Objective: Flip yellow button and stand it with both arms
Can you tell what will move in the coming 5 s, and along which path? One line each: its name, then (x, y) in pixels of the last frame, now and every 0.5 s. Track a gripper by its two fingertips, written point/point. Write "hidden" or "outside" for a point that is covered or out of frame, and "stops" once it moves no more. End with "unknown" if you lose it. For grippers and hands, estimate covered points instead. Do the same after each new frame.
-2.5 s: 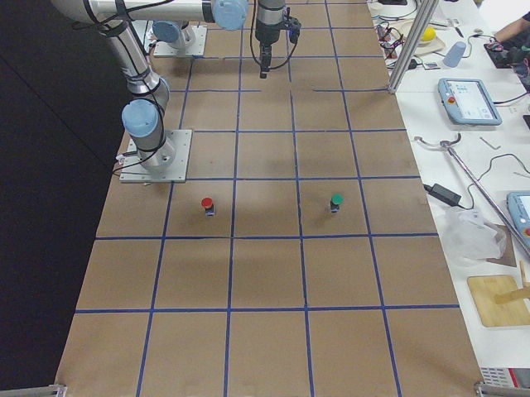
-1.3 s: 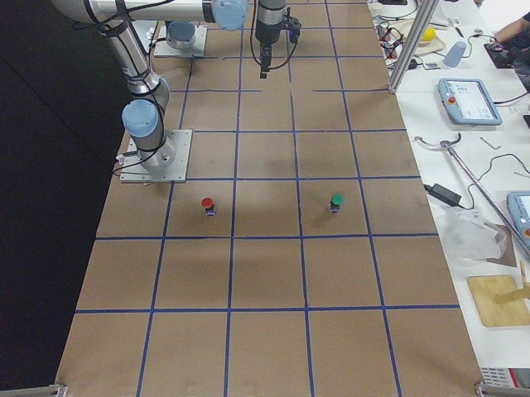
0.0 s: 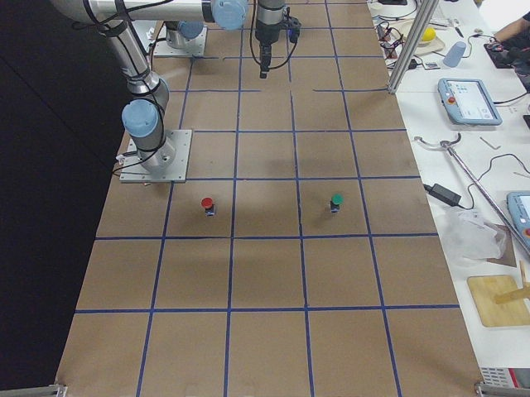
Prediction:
yellow push button: hidden hidden hidden hidden (293, 43) (289, 32) hidden hidden hidden hidden hidden
robot's left gripper: (278, 8)/(268, 13) (275, 12)/(271, 15) (284, 16)/(279, 18) (296, 26)/(291, 27) (293, 34)/(287, 33) (287, 26)/(280, 23) (284, 18)/(277, 15) stops
robot's right gripper: (262, 61)/(263, 78) (262, 61)/(262, 78) (263, 62)/(263, 79) (266, 63)/(264, 79) (288, 49)/(279, 67) (305, 28)/(291, 48) (303, 18)/(287, 37) (298, 12)/(281, 31) (295, 13)/(278, 29) (293, 13)/(280, 26) (291, 15)/(281, 24)

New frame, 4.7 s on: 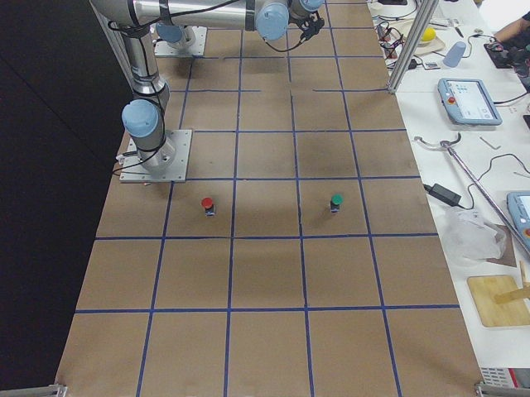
yellow push button: hidden hidden hidden hidden hidden (289, 67) (287, 102) (285, 138) (282, 161) (278, 179) (274, 198)
robot's left gripper: (284, 15)/(277, 12) (284, 15)/(277, 12) (285, 15)/(277, 12) (289, 17)/(271, 9) (289, 21)/(269, 11) (291, 26)/(276, 16) (288, 27)/(281, 26) (277, 7)/(275, 15) outside stops
robot's right gripper: (292, 14)/(281, 25) (291, 14)/(280, 23) (289, 14)/(281, 22) (290, 14)/(283, 21) (298, 29)/(291, 37) (297, 65)/(294, 74) (292, 101)/(294, 111) (290, 134)/(295, 144) (284, 159)/(286, 169) (280, 184)/(279, 193) (280, 194)/(277, 202)

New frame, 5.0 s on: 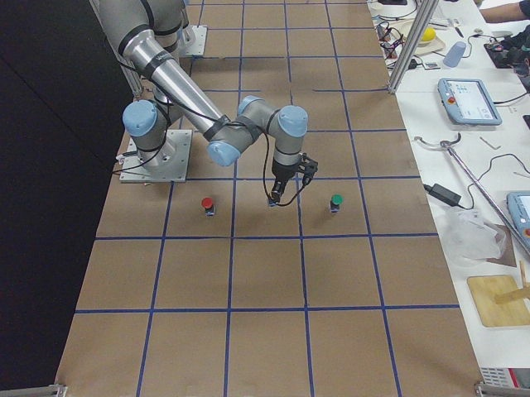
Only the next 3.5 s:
robot's right gripper: (280, 194)/(277, 202) (283, 198)/(279, 206) (284, 203)/(280, 210) (286, 196)/(278, 210) (282, 165)/(274, 183) (270, 111)/(264, 129) (260, 74)/(254, 92) (263, 65)/(260, 81)

